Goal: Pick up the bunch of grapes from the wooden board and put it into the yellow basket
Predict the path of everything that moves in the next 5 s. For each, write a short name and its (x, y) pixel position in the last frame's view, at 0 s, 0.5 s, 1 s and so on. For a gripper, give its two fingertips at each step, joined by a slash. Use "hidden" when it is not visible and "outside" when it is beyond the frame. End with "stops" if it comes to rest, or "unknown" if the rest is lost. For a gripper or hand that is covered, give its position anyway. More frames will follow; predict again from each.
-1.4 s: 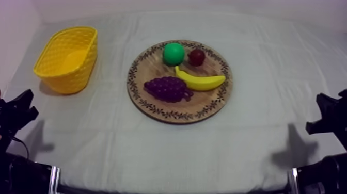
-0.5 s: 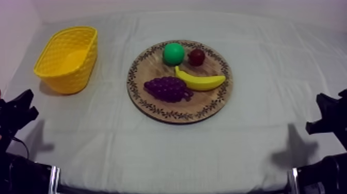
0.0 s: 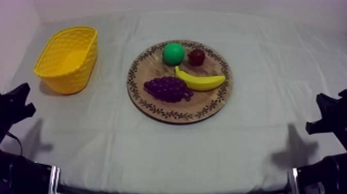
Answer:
robot's left gripper: (29, 91)/(29, 91) (20, 50)/(20, 50) (34, 6)/(34, 6) outside outside (153, 20)/(153, 20) (141, 34)/(141, 34) (140, 51)/(140, 51) (133, 51)/(136, 85) (135, 55)/(139, 92) (145, 66)/(149, 101)

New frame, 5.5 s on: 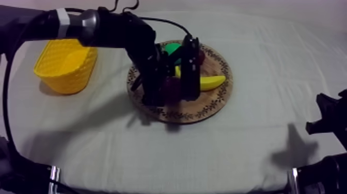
purple bunch of grapes: (168, 89) (168, 89) (168, 88) (168, 85) (164, 85) (149, 84) (108, 59) (69, 29) (62, 29) (67, 43) (70, 56)
robot's left gripper: (158, 74)/(161, 107) (160, 74)/(166, 105) (160, 75)/(165, 101) (159, 78)/(164, 97) (156, 75)/(163, 96) (134, 82)/(142, 107) (100, 51)/(115, 68) (56, 37)/(74, 42) (51, 33)/(69, 35) (60, 54)/(77, 56) (60, 56)/(83, 58)

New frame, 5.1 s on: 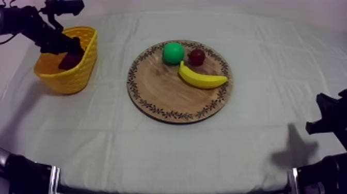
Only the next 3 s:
robot's left gripper: (58, 56)/(84, 59) (55, 59)/(75, 62) (53, 79)/(61, 81) (54, 108)/(54, 108) (46, 106)/(46, 106) (33, 96)/(33, 96) (31, 96)/(31, 96)

